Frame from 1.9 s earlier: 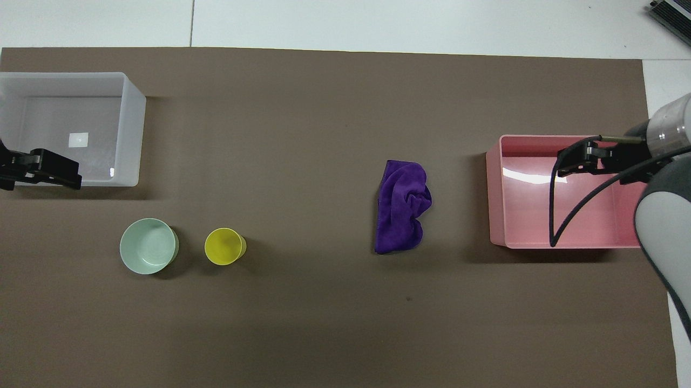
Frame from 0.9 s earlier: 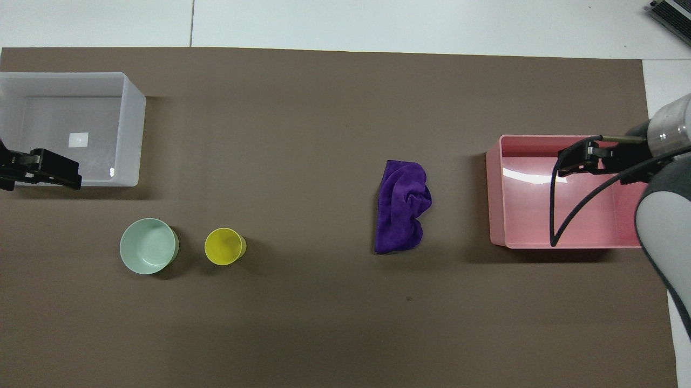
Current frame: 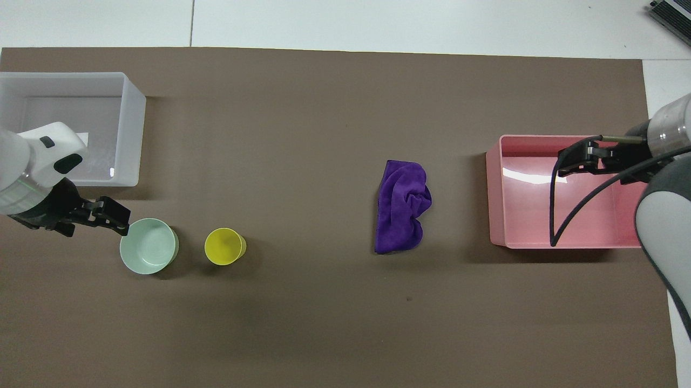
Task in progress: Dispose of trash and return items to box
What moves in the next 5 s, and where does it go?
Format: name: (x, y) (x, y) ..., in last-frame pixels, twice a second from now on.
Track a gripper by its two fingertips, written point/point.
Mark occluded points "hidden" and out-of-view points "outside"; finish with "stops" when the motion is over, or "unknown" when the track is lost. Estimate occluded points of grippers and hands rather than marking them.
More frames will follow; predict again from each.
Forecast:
pale green bowl: (149, 246) (149, 246) (156, 250) (123, 233) (77, 191) (40, 133) (55, 127) (71, 138) stops
purple cloth: (402, 206) (402, 206) (402, 206) (402, 206) (402, 206) (402, 206) (402, 206) (402, 205) (409, 206) (457, 196) (550, 190)
robot's left gripper: (121, 235)/(76, 237) (144, 246)/(104, 249) (145, 257)/(134, 258) (128, 251)/(126, 251) (33, 200)/(32, 200) (4, 128)/(2, 128) (43, 142)/(42, 143) (61, 141)/(40, 148) (83, 109)/(42, 125) (156, 177)/(109, 185) (216, 242)/(173, 244)
robot's right gripper: (626, 175)/(566, 168) (626, 175)/(566, 169) (612, 169)/(555, 163) (533, 183)/(485, 181) (471, 184)/(428, 181) (444, 185)/(404, 182) (425, 201)/(388, 199) (416, 205)/(398, 204) (435, 201)/(433, 200) (517, 182)/(514, 181) (580, 184)/(577, 183)

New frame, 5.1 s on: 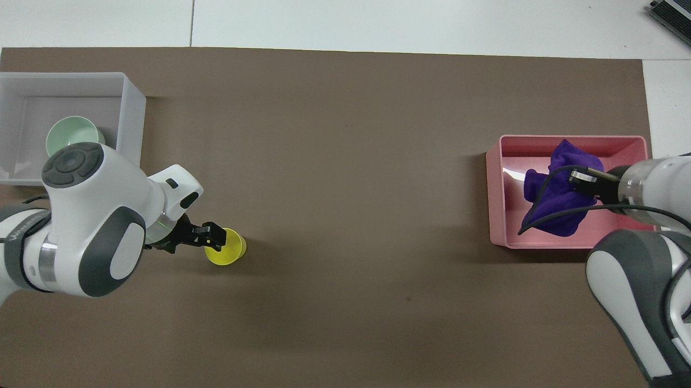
yellow cup: (225, 247) (225, 247) (221, 244) (204, 228) (149, 189) (49, 153) (54, 127) (73, 136) stops
purple cloth: (561, 190) (558, 198) (536, 199) stops
robot's left gripper: (219, 245)/(177, 248) (221, 250)/(196, 252) (211, 248)/(209, 248) (192, 230)/(190, 230) (106, 181)/(103, 182) (15, 153)/(13, 154) (41, 134)/(39, 135) (60, 142)/(58, 143) (63, 135)/(42, 140) (41, 108)/outside (64, 112)/(10, 119)
robot's right gripper: (584, 187)/(582, 185) (596, 193)/(577, 184) (645, 185)/(595, 166) (676, 176)/(613, 163) (673, 170)/(610, 158) (679, 169)/(616, 161) (676, 175)/(613, 168) (676, 176)/(612, 169) (671, 177)/(608, 170) (658, 182)/(598, 175) (659, 182)/(598, 175)

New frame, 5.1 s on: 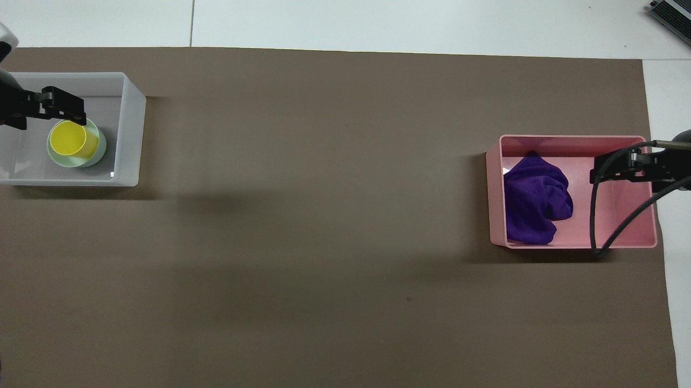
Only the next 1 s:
robot's left gripper: (80, 119)/(24, 124) (71, 175)/(4, 178) (40, 187)/outside

